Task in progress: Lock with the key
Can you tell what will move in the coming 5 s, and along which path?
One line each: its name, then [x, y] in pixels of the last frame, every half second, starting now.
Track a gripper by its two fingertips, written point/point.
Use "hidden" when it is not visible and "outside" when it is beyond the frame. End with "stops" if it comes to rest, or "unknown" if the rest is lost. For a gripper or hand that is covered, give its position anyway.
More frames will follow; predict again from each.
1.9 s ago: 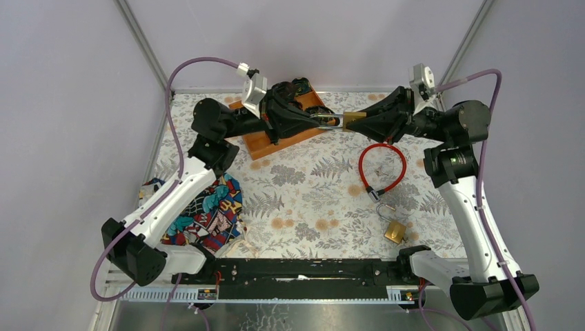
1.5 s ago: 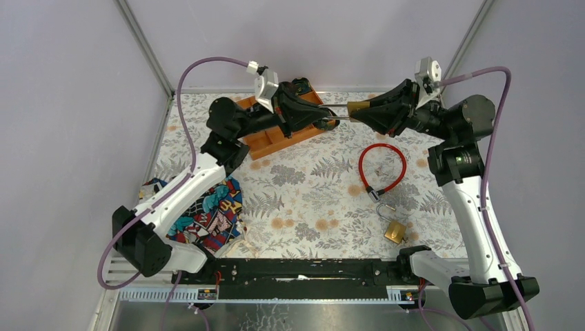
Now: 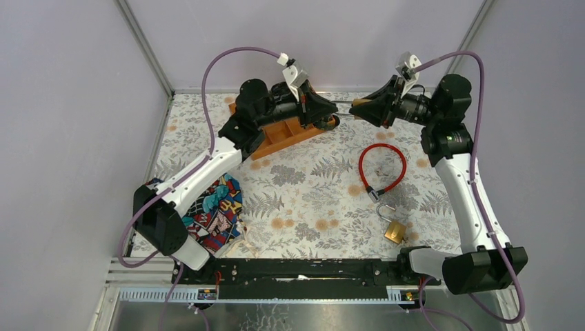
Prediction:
small brass padlock: [348, 107] [345, 124] [330, 135] [316, 145] [313, 147] [312, 147] [292, 161] [275, 185] [281, 187] stops
small silver keys: hidden hidden hidden [337, 149] [337, 149] [336, 150] [332, 175] [322, 198] [310, 201] stops
robot's left gripper: [340, 108]/[340, 108] [339, 126]/[339, 127] [342, 138]/[342, 138] [311, 145]/[311, 145] [310, 148]/[310, 148] [311, 147]/[311, 147] [277, 135]/[277, 135] [279, 192]/[279, 192] [272, 190]/[280, 183] [253, 189]/[272, 177] [246, 174]/[267, 170]
robot's right gripper: [347, 109]/[348, 105] [343, 124]/[344, 119] [338, 136]/[340, 117] [345, 149]/[350, 126] [330, 156]/[333, 139] [331, 148]/[331, 148] [353, 147]/[353, 147] [314, 192]/[314, 192] [307, 192]/[316, 195] [336, 174]/[356, 159] [397, 244]/[407, 220]

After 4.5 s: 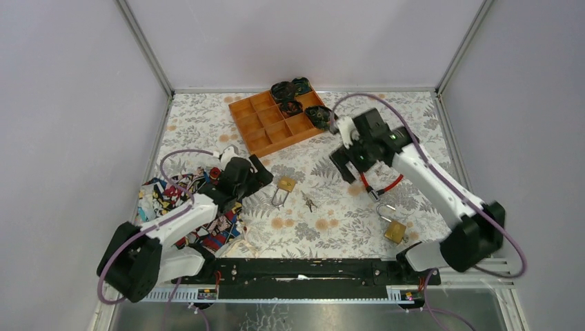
large brass padlock: [392, 226] [392, 226] [392, 226] [380, 224] hidden hidden hidden hidden [325, 167] [322, 161] [322, 160]
robot's left gripper: [252, 187]/[271, 176] [246, 174]/[267, 170] [248, 174]/[268, 171] [248, 173]/[269, 171] [291, 198]/[290, 217] [323, 203]/[314, 220] [329, 199]/[325, 207] [324, 198]/[324, 198] [317, 171]/[317, 171] [311, 165]/[311, 165] [312, 166]/[312, 166]
robot's right gripper: [344, 179]/[363, 161] [398, 245]/[407, 221] [393, 244]/[400, 221] [379, 240]/[384, 224] [342, 226]/[348, 212] [332, 225]/[337, 213] [331, 224]/[337, 212] [330, 217]/[339, 199] [339, 166]/[354, 148] [325, 175]/[332, 155] [321, 165]/[322, 163]

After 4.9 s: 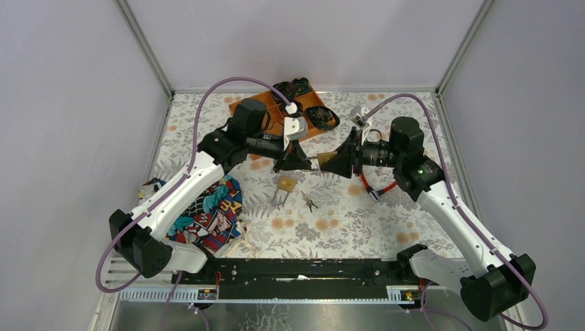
large brass padlock: [322, 162] [325, 149] [328, 140] [334, 140] [343, 135] [355, 120] [354, 129] [356, 121] [363, 109] [372, 102] [376, 101]
robot's left gripper: [312, 166]/[312, 166] [306, 143]/[308, 156] [304, 135]/[305, 143] [313, 140]/[313, 140] [327, 137]/[327, 137] [346, 106]/[346, 106] [349, 115]/[349, 115] [342, 113]/[342, 113] [351, 108]/[351, 108] [364, 100]/[364, 100] [366, 101]/[366, 101]
robot's right gripper: [321, 167]/[323, 161] [325, 157]/[326, 154] [330, 142]/[330, 139] [331, 145]/[331, 141] [339, 139]/[339, 134] [346, 120]/[348, 116] [348, 132]/[348, 128] [350, 120]/[350, 117] [355, 113]/[356, 110] [363, 96]/[365, 93] [364, 99]/[367, 96]

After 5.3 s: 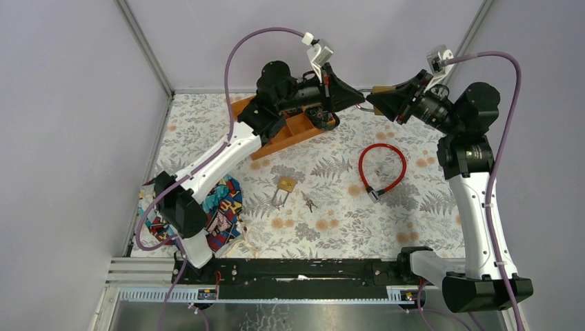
large brass padlock: [376, 101] [375, 95] [367, 109] [360, 122] [352, 136] [349, 145] [348, 146] [357, 135] [365, 129] [365, 131] [356, 140]
robot's left gripper: [366, 98]/[366, 98] [362, 91]/[362, 91] [345, 123]/[345, 123] [337, 143]/[337, 143] [336, 141]/[336, 141] [337, 137]/[337, 137] [337, 147]/[337, 147] [347, 136]/[347, 136] [365, 123]/[365, 123] [359, 129]/[359, 129] [351, 134]/[351, 137]
robot's right gripper: [364, 97]/[367, 94] [363, 93]/[367, 89] [348, 118]/[349, 113] [340, 138]/[340, 133] [342, 141]/[342, 135] [346, 143]/[347, 137] [339, 151]/[340, 147] [346, 140]/[347, 136] [356, 126]/[357, 121] [355, 135]/[355, 129] [350, 144]/[351, 139]

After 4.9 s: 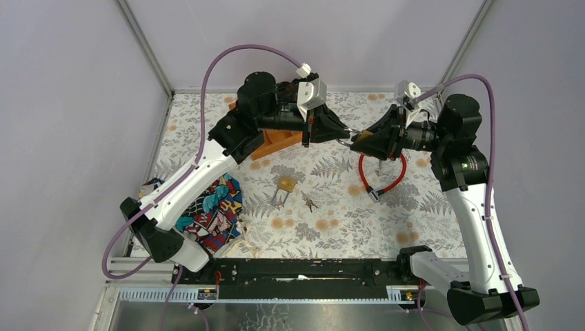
large brass padlock: [356, 139] [354, 142] [352, 144] [345, 150] [337, 152] [334, 152] [334, 153] [330, 149] [321, 168] [316, 202] [315, 237]
large silver keys: hidden hidden hidden hidden [355, 161] hidden [356, 160] [353, 158] [351, 175] [347, 204] [343, 232]
robot's left gripper: [352, 134]/[352, 135] [350, 137]/[350, 138] [350, 139]/[350, 139] [331, 142]/[331, 142] [323, 146]/[323, 146] [323, 145]/[323, 145] [324, 147]/[324, 147] [324, 147]/[324, 147] [297, 125]/[297, 125] [316, 214]/[316, 214] [314, 231]/[314, 233]
robot's right gripper: [350, 143]/[351, 138] [349, 146]/[350, 141] [350, 147]/[351, 142] [355, 166]/[365, 138] [352, 166]/[360, 143] [343, 159]/[344, 154] [345, 168]/[348, 156] [348, 160]/[348, 160] [359, 167]/[359, 167] [345, 216]/[345, 216] [343, 231]/[343, 231]

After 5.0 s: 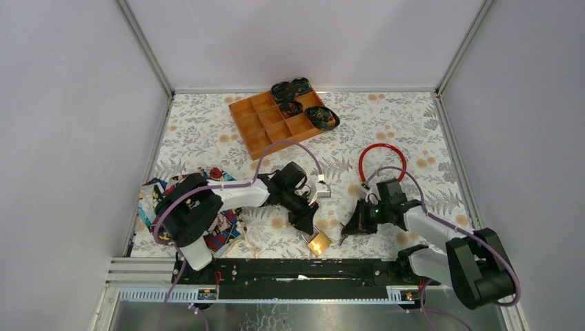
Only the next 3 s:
robot's left gripper: [313, 230]/[313, 233] [304, 209]/[314, 227] [247, 142]/[270, 148] [197, 166]/[221, 161] [202, 176]/[225, 171] [210, 175]/[232, 173] [214, 179]/[236, 179]
robot's right gripper: [343, 232]/[343, 232] [340, 216]/[360, 223] [380, 143]/[407, 150] [411, 160]/[435, 177] [405, 179]/[430, 193] [405, 182]/[428, 197] [404, 184]/[426, 198]

